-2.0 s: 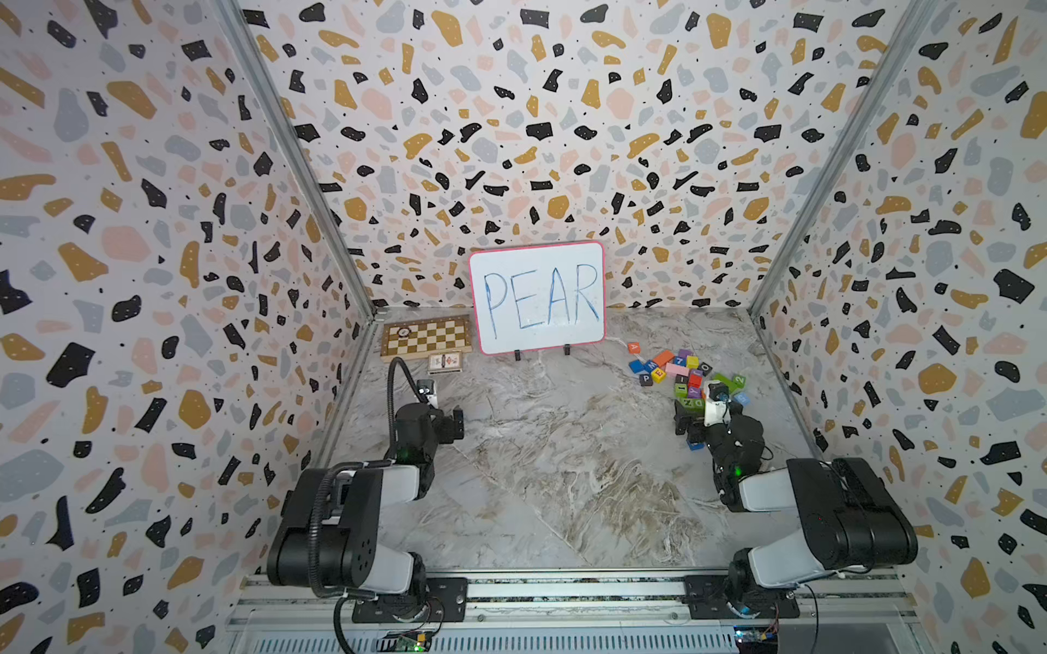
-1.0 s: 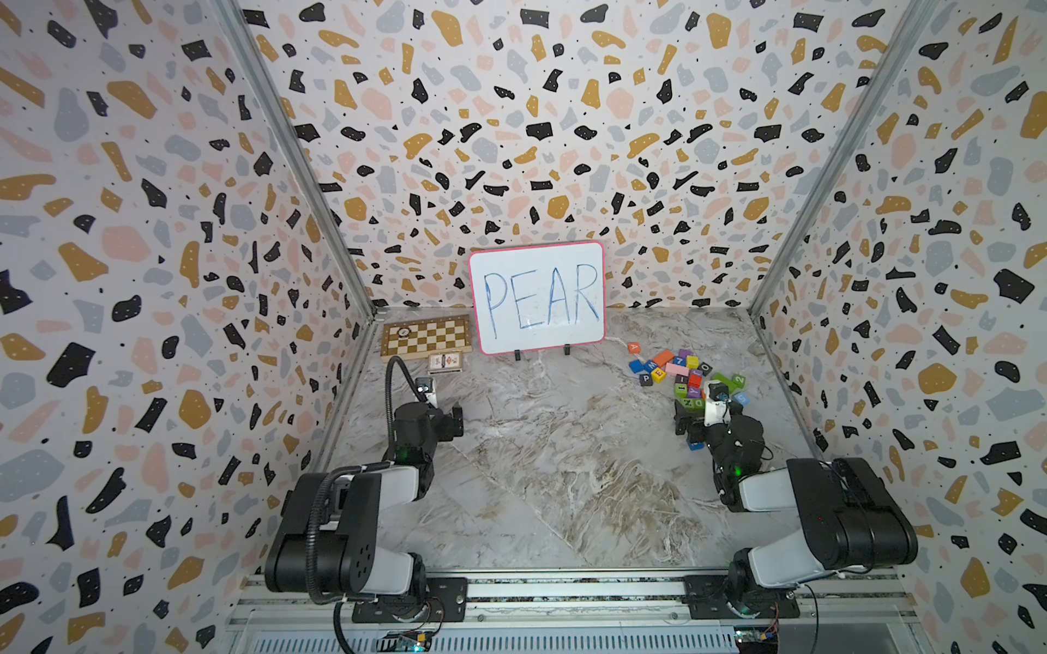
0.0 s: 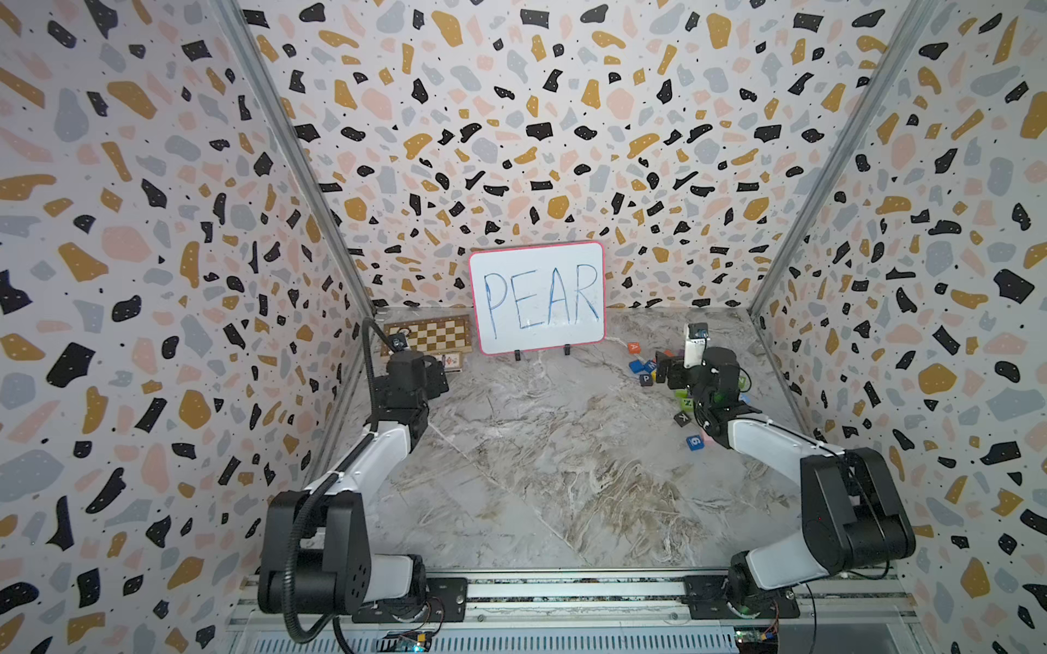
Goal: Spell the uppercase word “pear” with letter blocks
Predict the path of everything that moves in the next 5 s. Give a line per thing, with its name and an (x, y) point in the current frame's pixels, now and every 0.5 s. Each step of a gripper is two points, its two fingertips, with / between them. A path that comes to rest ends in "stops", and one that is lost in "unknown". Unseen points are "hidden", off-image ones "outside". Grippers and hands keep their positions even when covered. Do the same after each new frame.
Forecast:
left gripper: (407, 363)/(442, 363) (442, 366)/(471, 366) (478, 360)/(505, 366) (483, 359)/(509, 366) (487, 358)/(512, 366) (488, 359)/(513, 367) (489, 360)/(514, 368) (489, 360)/(513, 368) (488, 361)/(506, 375) (472, 363)/(488, 383) (472, 366)/(490, 386)
right gripper: (659, 358)/(690, 356) (638, 370)/(659, 361) (635, 376)/(656, 368) (635, 379)/(655, 371) (635, 382)/(655, 374) (636, 383)/(653, 375) (638, 383)/(651, 376) (632, 383)/(645, 376) (585, 390)/(595, 380) (531, 396)/(538, 385) (518, 396)/(524, 384)

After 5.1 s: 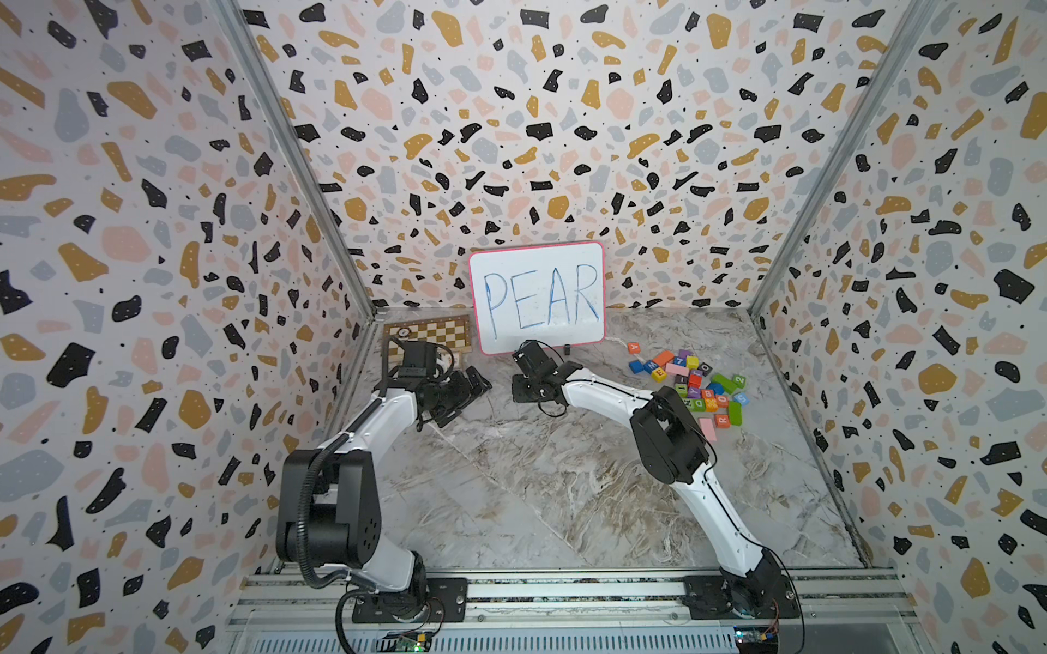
left gripper: (473, 366)/(491, 386) (473, 370)/(492, 389) (473, 370)/(493, 390) (473, 371)/(494, 391) (494, 371)/(514, 391) (520, 371)/(538, 392) (549, 365)/(564, 388) (560, 363)/(574, 387) stops
right gripper: (517, 396)/(523, 384) (512, 397)/(519, 386) (512, 398)/(519, 385) (512, 400)/(520, 384) (543, 389)/(553, 374) (581, 374)/(594, 362) (651, 365)/(667, 358) (654, 365)/(671, 358) (651, 374)/(668, 367) stops

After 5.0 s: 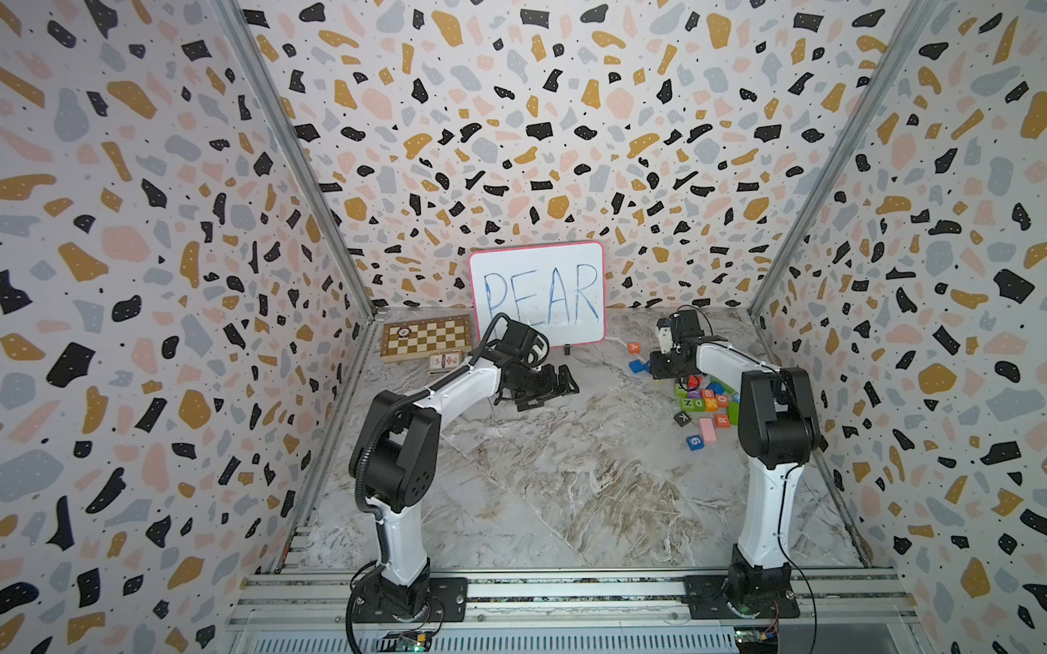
left gripper: (566, 365)/(579, 391) (566, 365)/(579, 391) (568, 366)/(581, 392) (568, 366)/(582, 392) (555, 370)/(571, 395) (543, 373)/(560, 397) (517, 373)/(537, 396) (501, 368)/(523, 389) stops
right gripper: (651, 376)/(666, 370) (651, 378)/(664, 371) (651, 378)/(664, 371) (651, 378)/(664, 371) (635, 383)/(647, 375) (618, 387)/(630, 379) (576, 387)/(586, 378) (546, 393)/(554, 381) (537, 394)/(545, 382) stops

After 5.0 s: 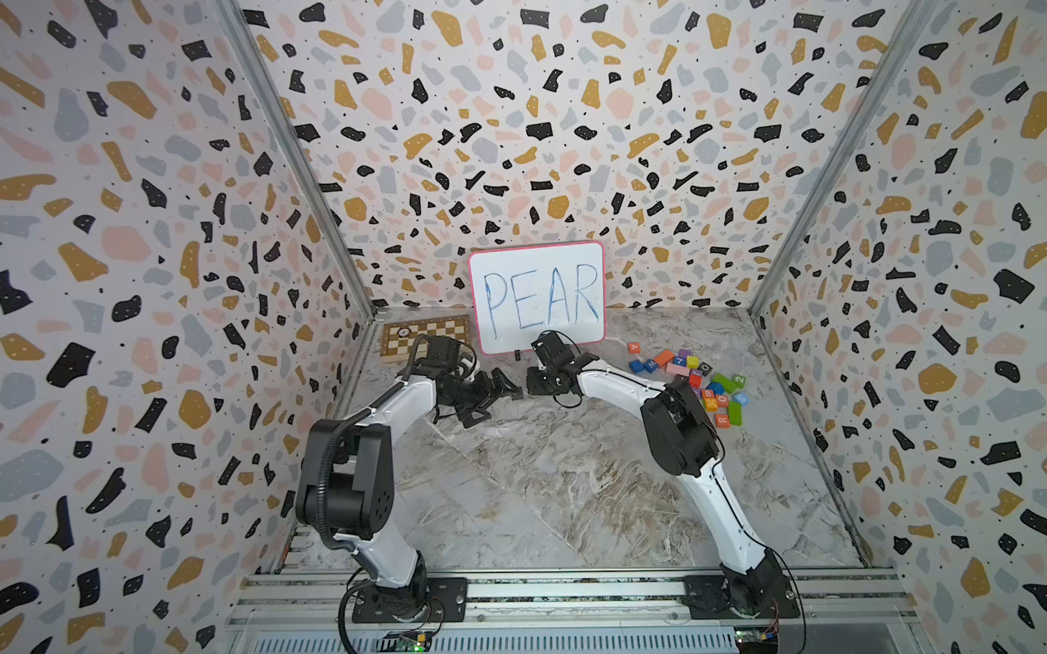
left gripper: (497, 368)/(522, 389) (497, 370)/(522, 389) (497, 370)/(522, 389) (497, 370)/(522, 389) (496, 371)/(521, 390) (496, 371)/(520, 391) (496, 371)/(520, 391) (496, 371)/(520, 391) (496, 371)/(520, 391) (505, 371)/(527, 392) (527, 369)/(544, 393)
right gripper: (532, 391)/(540, 379) (530, 391)/(538, 379) (530, 391)/(537, 379) (530, 391)/(537, 379) (530, 392)/(537, 381) (530, 394)/(537, 382) (530, 395)/(537, 383) (529, 396)/(537, 384) (529, 394)/(537, 379) (543, 380)/(551, 366) (578, 360)/(589, 348)

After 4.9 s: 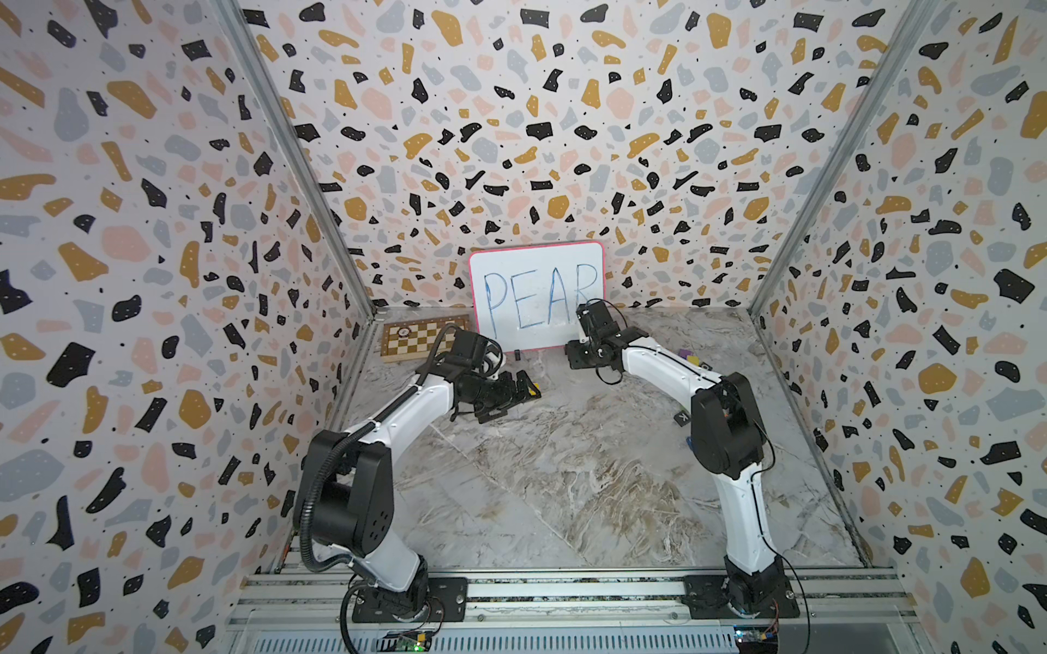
left gripper: (523, 371)/(542, 394) (542, 361)/(556, 387) (553, 350)/(566, 376) (555, 348)/(568, 374) (555, 348)/(568, 374) (555, 348)/(568, 374) (550, 349)/(564, 376) (546, 350)/(561, 377) (542, 352)/(558, 378) (522, 360)/(540, 385) (506, 366)/(525, 391)
right gripper: (568, 361)/(578, 348) (622, 356)/(636, 347) (630, 350)/(645, 342) (627, 347)/(641, 338) (625, 348)/(640, 340) (627, 350)/(640, 343) (617, 352)/(629, 344) (607, 353)/(618, 346) (597, 355)/(607, 347) (573, 378)/(578, 368) (553, 397)/(554, 384)

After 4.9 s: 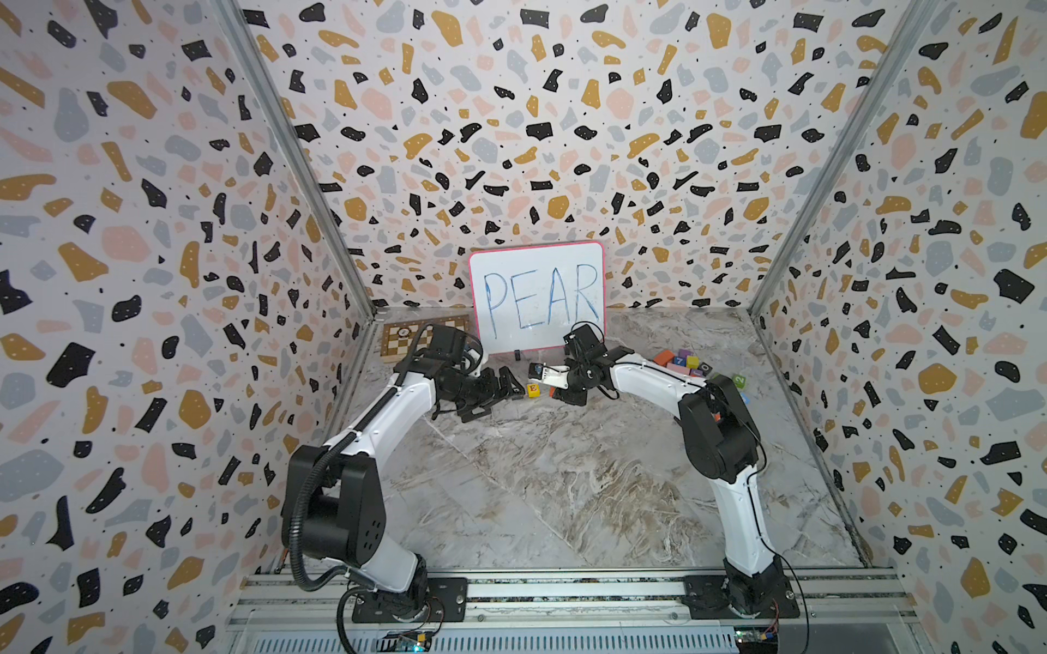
right gripper: (553, 397)/(555, 384) (553, 396)/(553, 383) (551, 394)/(551, 381) (548, 392)/(548, 379) (548, 392)/(548, 379) (548, 392)/(548, 379) (548, 393)/(548, 379) (548, 394)/(548, 378) (548, 393)/(548, 377) (549, 390)/(549, 373) (550, 379)/(551, 362)

